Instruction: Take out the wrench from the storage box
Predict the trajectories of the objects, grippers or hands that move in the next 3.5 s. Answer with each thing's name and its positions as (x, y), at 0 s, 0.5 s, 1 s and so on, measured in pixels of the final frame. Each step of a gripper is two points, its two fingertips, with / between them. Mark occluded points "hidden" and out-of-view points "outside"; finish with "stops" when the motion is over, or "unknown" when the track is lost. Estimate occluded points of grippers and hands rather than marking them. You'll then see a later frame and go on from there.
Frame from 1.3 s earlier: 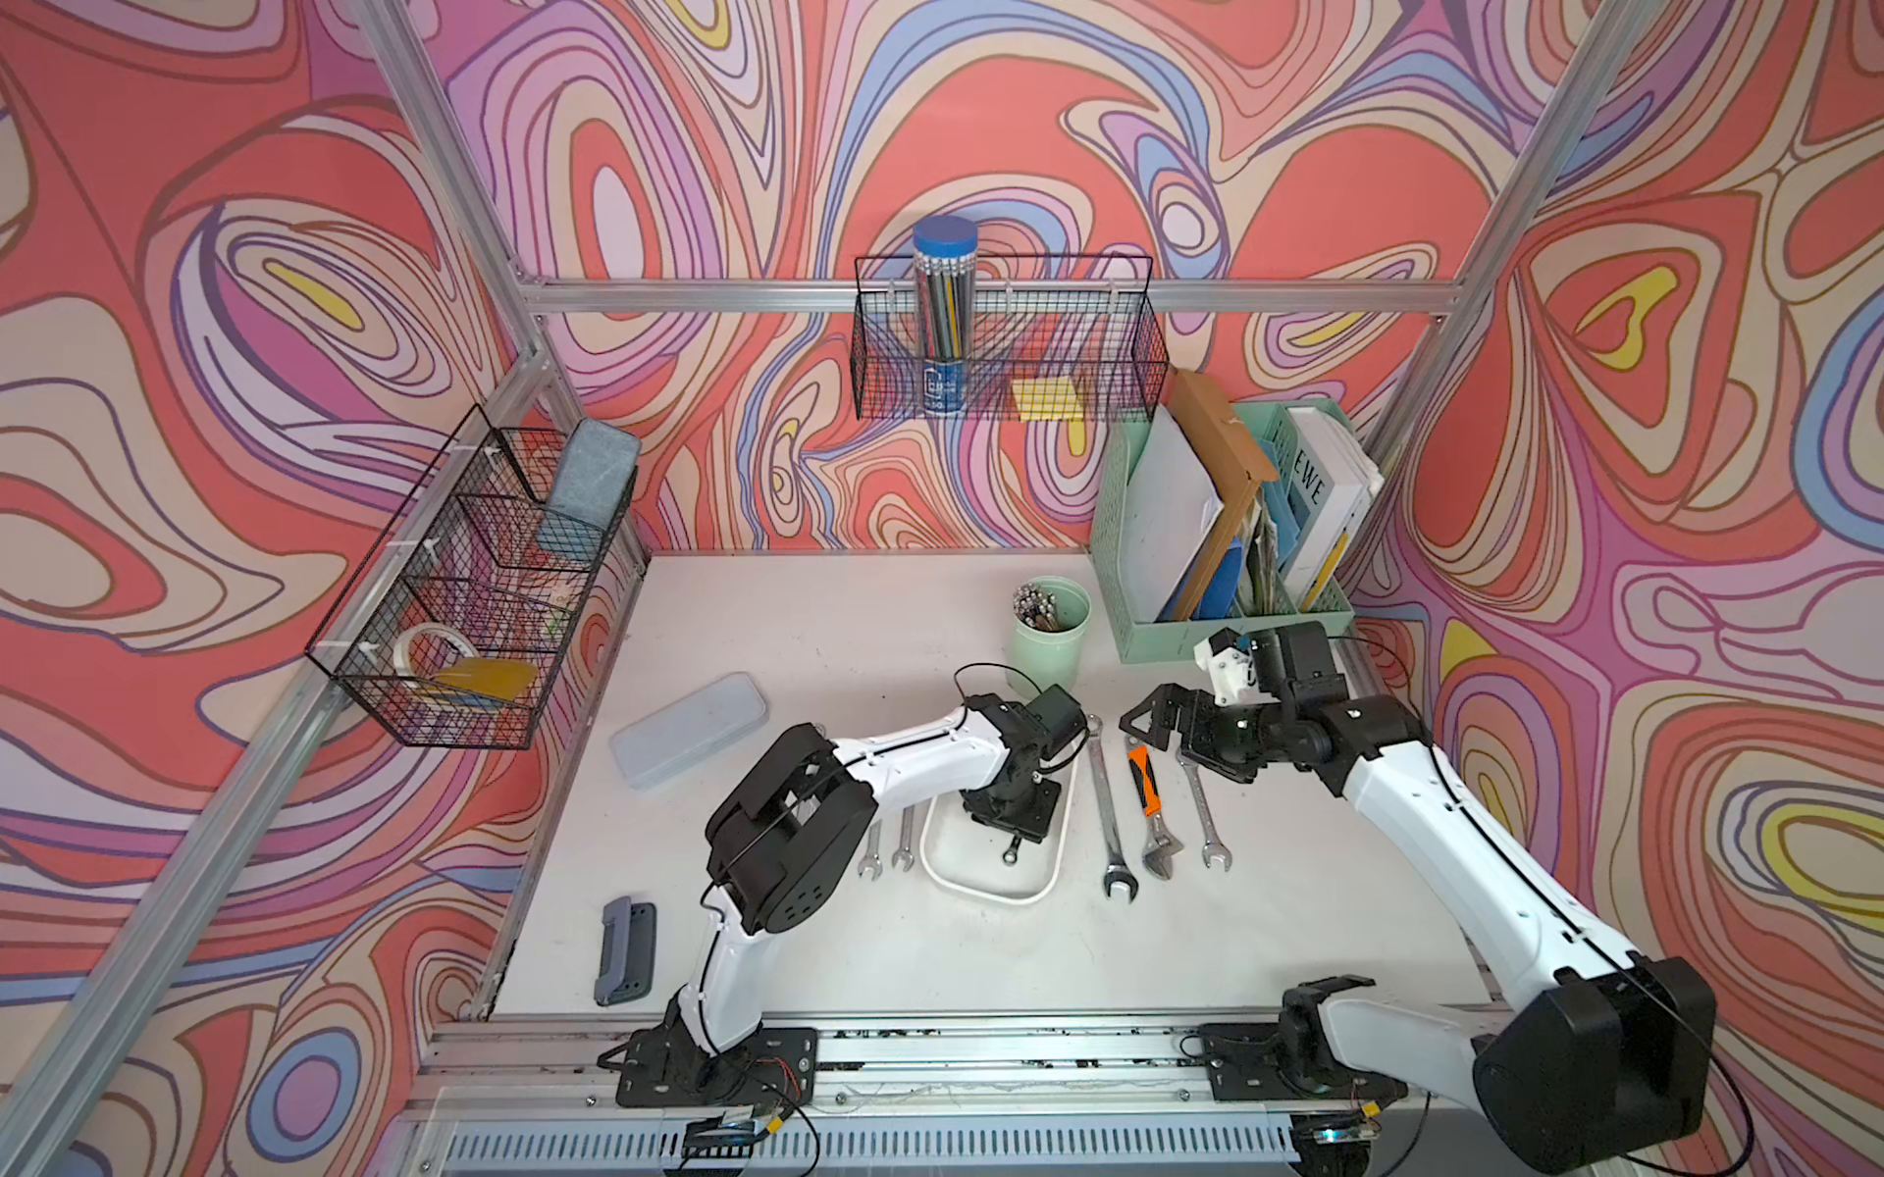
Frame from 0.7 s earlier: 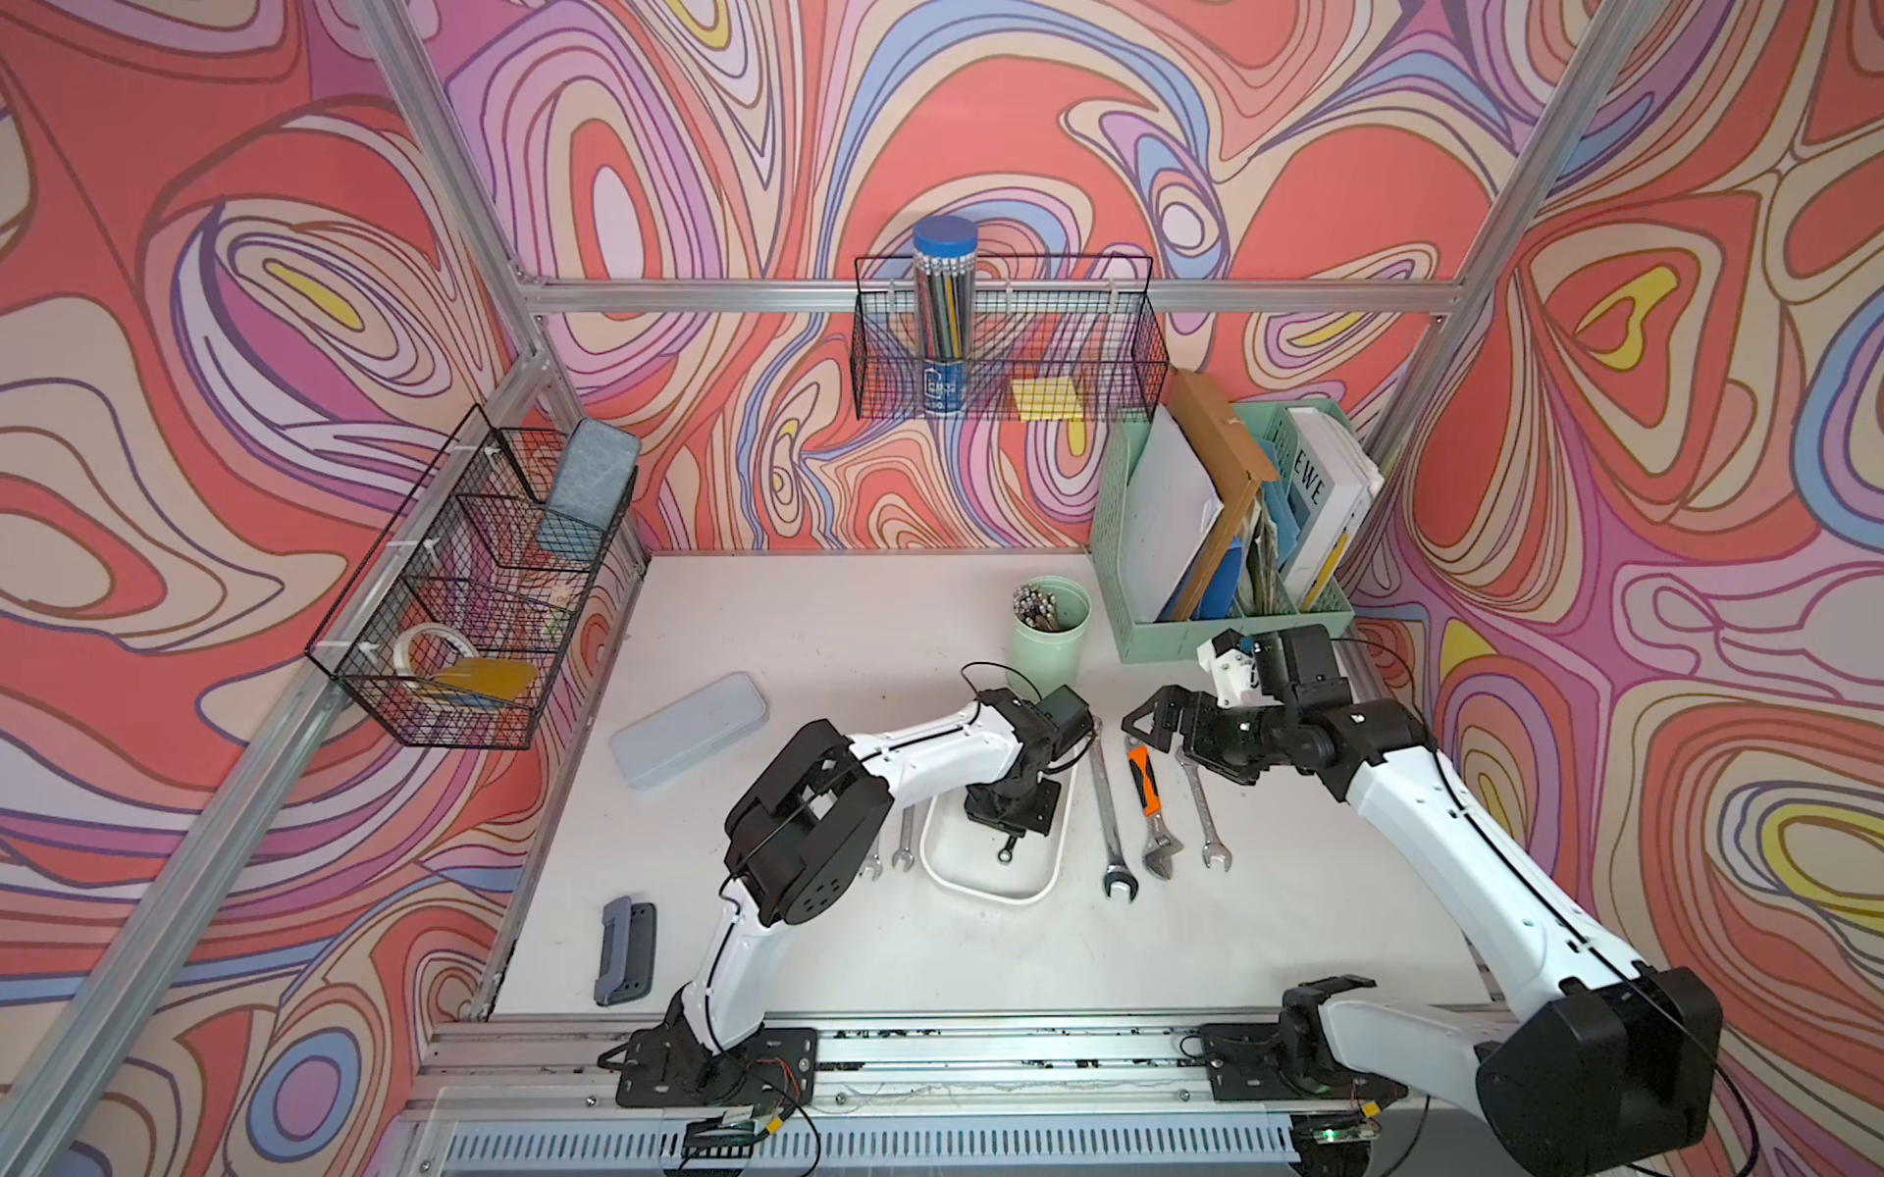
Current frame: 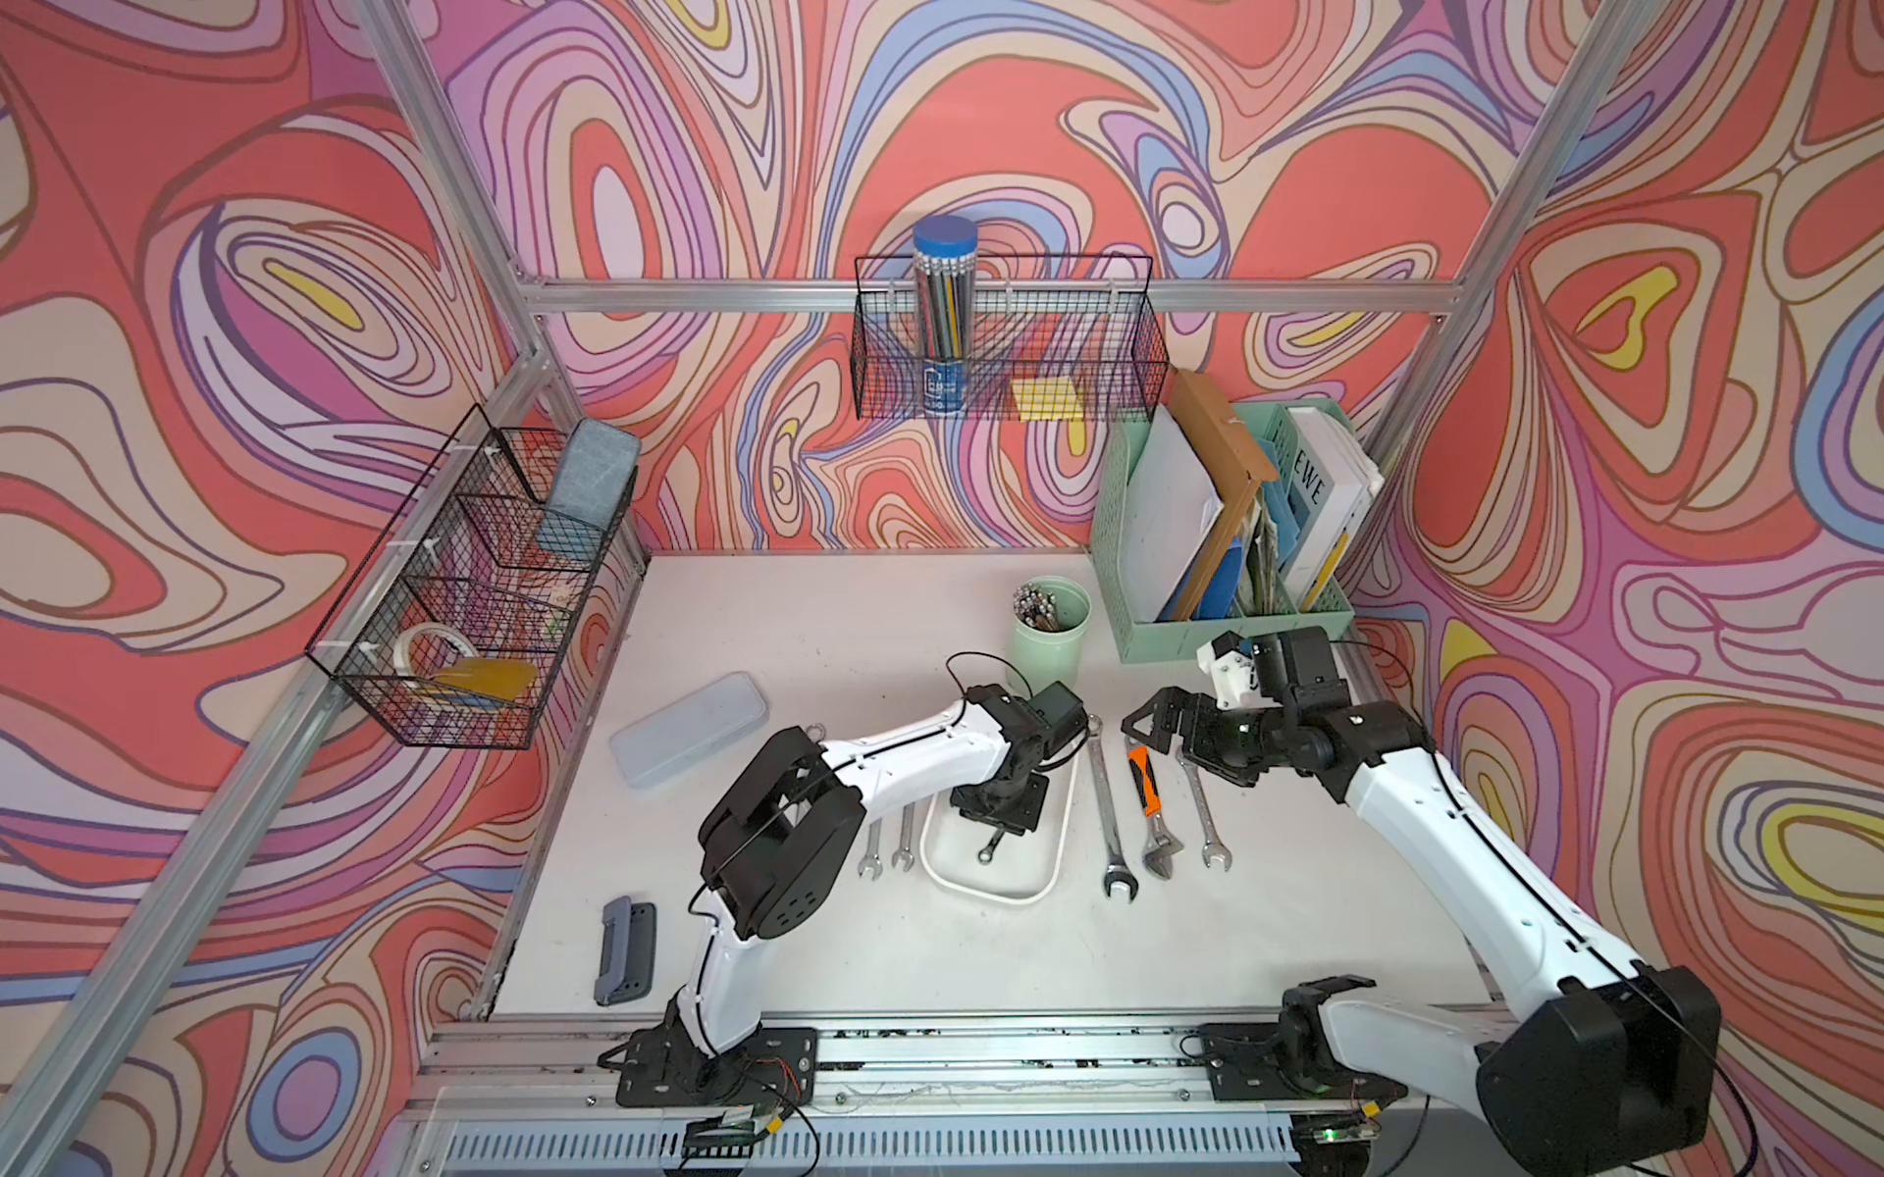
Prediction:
small metal wrench: (998, 836) (998, 836) (995, 836) (990, 827) (980, 810) (871, 802) (808, 800) (780, 800)
robot's left gripper: (985, 817)/(1011, 825) (997, 823)/(1025, 834) (995, 829)/(1007, 834) (999, 829)/(1004, 831) (989, 809)/(993, 811) (874, 773)/(879, 773) (784, 783)/(788, 783) (775, 794)/(781, 794)

